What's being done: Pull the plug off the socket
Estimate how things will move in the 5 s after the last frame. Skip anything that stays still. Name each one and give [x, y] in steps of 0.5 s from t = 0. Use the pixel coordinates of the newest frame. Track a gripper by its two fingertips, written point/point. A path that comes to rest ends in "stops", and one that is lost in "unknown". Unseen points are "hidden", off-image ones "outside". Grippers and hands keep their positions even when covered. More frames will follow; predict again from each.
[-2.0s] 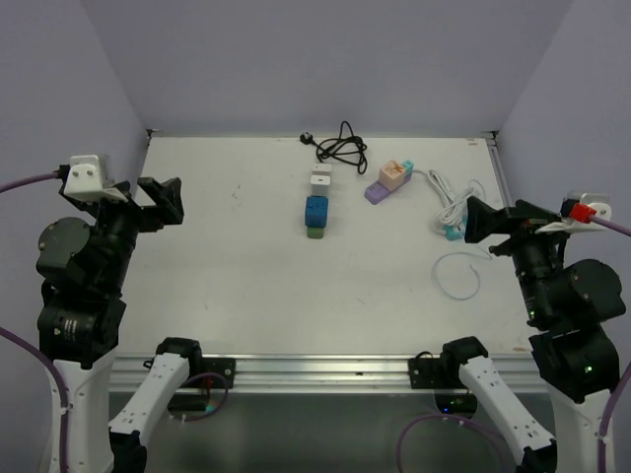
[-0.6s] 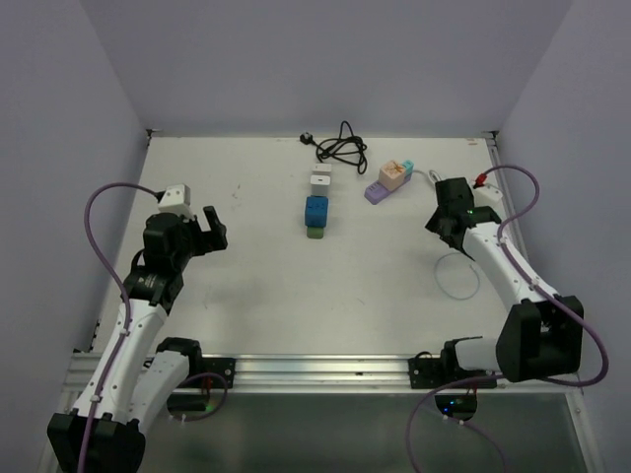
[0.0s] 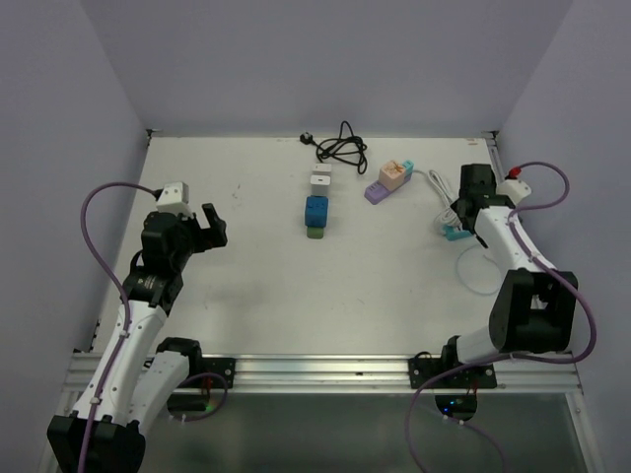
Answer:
teal power strip: [467, 223] [467, 223] [468, 224] [461, 242] [420, 272] [364, 296] [346, 303] [342, 304] [342, 302] [323, 289] [321, 272]
light blue charger plug: hidden hidden hidden hidden hidden hidden hidden [342, 297] [343, 293] [323, 281] [319, 265]
robot's left gripper: [189, 227]/[224, 222] [189, 227]/[224, 222] [189, 227]/[224, 223] [190, 227]/[224, 223] [190, 228]/[224, 223] [190, 228]/[224, 223] [188, 226]/[223, 222] [191, 227]/[226, 223] [204, 227]/[236, 226] [228, 241]/[256, 241] [264, 275]/[286, 272]
robot's right gripper: [468, 213]/[489, 237] [454, 211]/[476, 230] [449, 216]/[460, 224] [449, 244]/[457, 249] [394, 263]/[404, 265] [313, 303]/[322, 298] [278, 295]/[304, 278] [320, 288]/[347, 277] [351, 291]/[373, 290] [329, 285]/[348, 281] [323, 264]/[340, 259]

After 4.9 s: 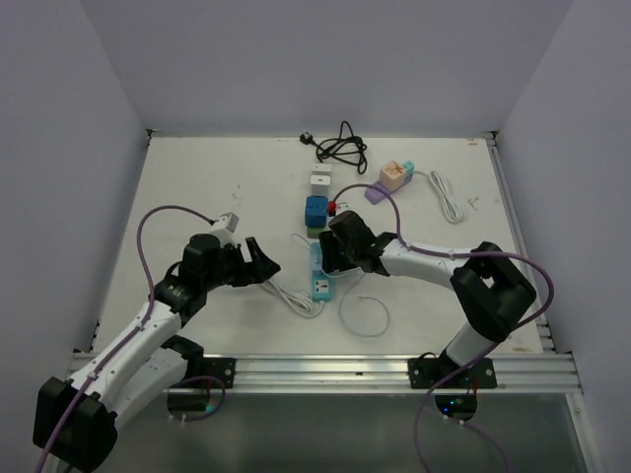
robot's left gripper: [257, 269]/[279, 267] [284, 284]/[308, 285] [290, 280]/[314, 281] [301, 270]/[327, 275] [300, 264]/[324, 268] [304, 263]/[323, 266] [311, 261]/[320, 263] [304, 260]/[313, 261] [304, 244]/[313, 245] [274, 256]/[283, 256] [257, 239]/[266, 237]
robot's right gripper: [324, 265]/[341, 260] [325, 258]/[347, 252] [334, 242]/[352, 239] [323, 252]/[339, 251] [324, 256]/[332, 256] [324, 256]/[331, 256] [324, 255]/[328, 256] [319, 256]/[323, 257] [318, 253]/[321, 253] [328, 256]/[346, 257] [334, 233]/[361, 233]

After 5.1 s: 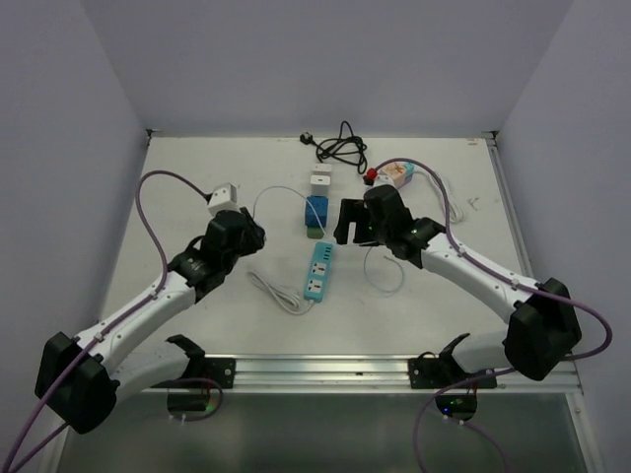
teal power strip: [318, 272] [318, 272] [318, 272] [318, 272] [318, 272] [318, 272] [318, 272] [318, 272] [318, 272] [285, 252] [243, 227]
light blue charger plug: hidden [257, 227] [256, 225] [235, 177] hidden hidden [200, 220] hidden [200, 220] stops
robot's left gripper: [253, 233]/[262, 230] [250, 214]/[258, 212] [253, 224]/[261, 222] [184, 155]/[193, 150] [161, 184]/[169, 178] [177, 223]/[184, 218] [177, 236]/[202, 215] [245, 234]/[277, 227] [306, 273]/[335, 280] [293, 277]/[309, 279] [224, 247]/[240, 243]
robot's right gripper: [336, 233]/[365, 233] [370, 206]/[402, 219] [355, 176]/[387, 186] [365, 217]/[397, 221] [367, 239]/[398, 242] [366, 253]/[396, 254] [367, 259]/[396, 259] [371, 261]/[401, 262] [377, 262]/[408, 263] stops

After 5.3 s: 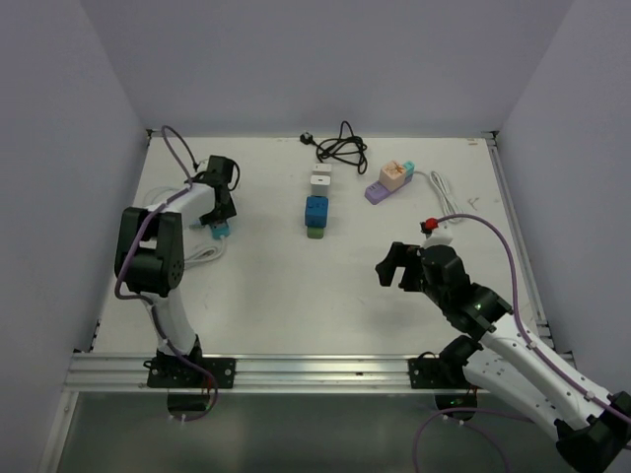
green power strip: [318, 202] [318, 202] [318, 202] [318, 202] [318, 202] [313, 218] [307, 243] [317, 252] [330, 248] [336, 243] [337, 242]
dark blue cube adapter: [317, 211] [317, 211] [317, 211] [317, 211] [317, 212] [309, 229] [301, 257] [308, 268] [318, 265] [324, 261] [326, 261]
white USB charger: [320, 184] hidden hidden hidden hidden hidden [309, 225] [317, 236] [326, 233] [331, 228] [332, 228]
off-white charger block: [321, 171] hidden hidden hidden hidden hidden [312, 211] [320, 222] [328, 219] [331, 215] [332, 214]
robot's left gripper: [209, 221]/[224, 217] [198, 213]/[229, 203] [252, 210]/[286, 206] [304, 197]/[337, 199] [301, 209]/[327, 211] [301, 224]/[321, 225] [289, 260]/[310, 262] [299, 273]/[320, 273] [311, 267]/[330, 264] [319, 264]/[339, 259] [322, 264]/[342, 258]
robot's right gripper: [377, 266]/[408, 267] [376, 270]/[407, 271] [375, 270]/[406, 272] [376, 269]/[407, 271] [376, 273]/[406, 275] [374, 275]/[403, 276] [368, 277]/[397, 279] [361, 279]/[388, 280] [350, 281]/[374, 285] [333, 283]/[354, 285] [332, 281]/[345, 283]

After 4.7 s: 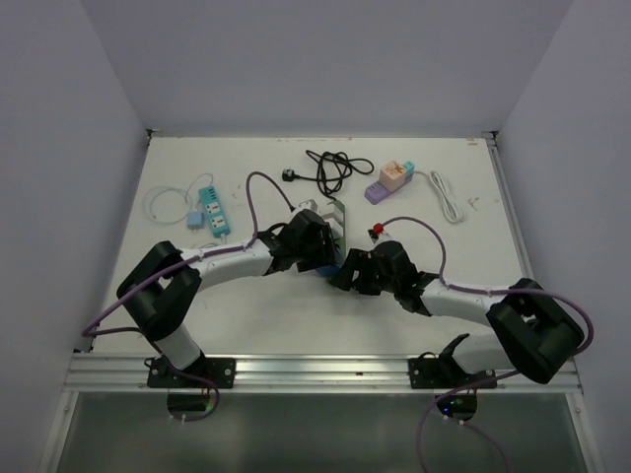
green power strip: [337, 242] [337, 242] [335, 241] [330, 238] [327, 235] [324, 232] stops
dark blue cube adapter: [325, 261] [326, 261] [325, 261] [321, 259] [318, 255] [315, 252] [313, 248] [318, 250] [303, 233] [275, 230] [247, 227]
white USB charger: [332, 228] [332, 228] [329, 226] [323, 224] [320, 220] [317, 217] [316, 214] [321, 215] stops
off-white charger block: [332, 214] [332, 214] [328, 212] [321, 210] [318, 207] [314, 205] [314, 201] [320, 201] stops
robot's left gripper: [322, 264]/[341, 259] [323, 264]/[342, 258] [322, 263]/[341, 257] [315, 261]/[333, 254] [311, 256]/[329, 249] [308, 256]/[327, 249] [306, 252]/[324, 244] [314, 256]/[334, 251] [290, 221]/[307, 212] [270, 233]/[289, 227] [236, 233]/[257, 228]
robot's right gripper: [331, 281]/[349, 283] [332, 281]/[341, 282] [334, 279]/[341, 282] [331, 277]/[338, 280] [328, 271]/[334, 275] [327, 271]/[333, 275] [325, 268]/[332, 272] [331, 272]/[337, 277] [340, 264]/[344, 268] [339, 264]/[342, 267] [335, 260]/[346, 267]

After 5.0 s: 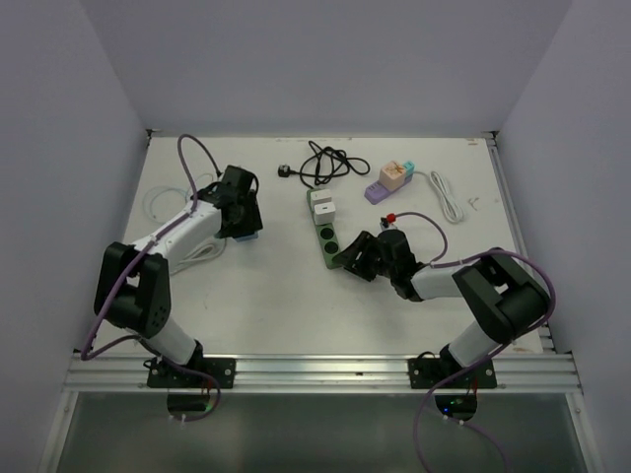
green power strip: [324, 229] [324, 229] [324, 229] [324, 229] [324, 229] [324, 229] [324, 230] [309, 247] stops
dark blue cube adapter: [246, 227] [242, 206] [243, 222] stops
white USB charger: [324, 212] [324, 212] [324, 212] [324, 212] [324, 212] [325, 212] [326, 214] [317, 232] [317, 234] stops
off-white charger block: [321, 199] [321, 199] [321, 199] [321, 199] [321, 199] [322, 199] [324, 200] [312, 218] stops
robot's left gripper: [236, 233]/[257, 228] [233, 211]/[253, 205] [225, 209]/[255, 200] [222, 211]/[253, 200] [227, 251]/[256, 240] [234, 259]/[261, 249] [240, 263]/[265, 252] [275, 272]/[300, 259] [295, 265]/[315, 253] [309, 265]/[318, 259] [308, 265]/[316, 260]
robot's right gripper: [335, 260]/[346, 267] [333, 257]/[347, 265] [332, 257]/[346, 265] [338, 263]/[357, 267] [332, 271]/[354, 268] [323, 259]/[347, 254] [326, 263]/[341, 259] [313, 282]/[326, 280] [309, 283]/[322, 282] [309, 283]/[322, 283] [301, 284]/[324, 281]

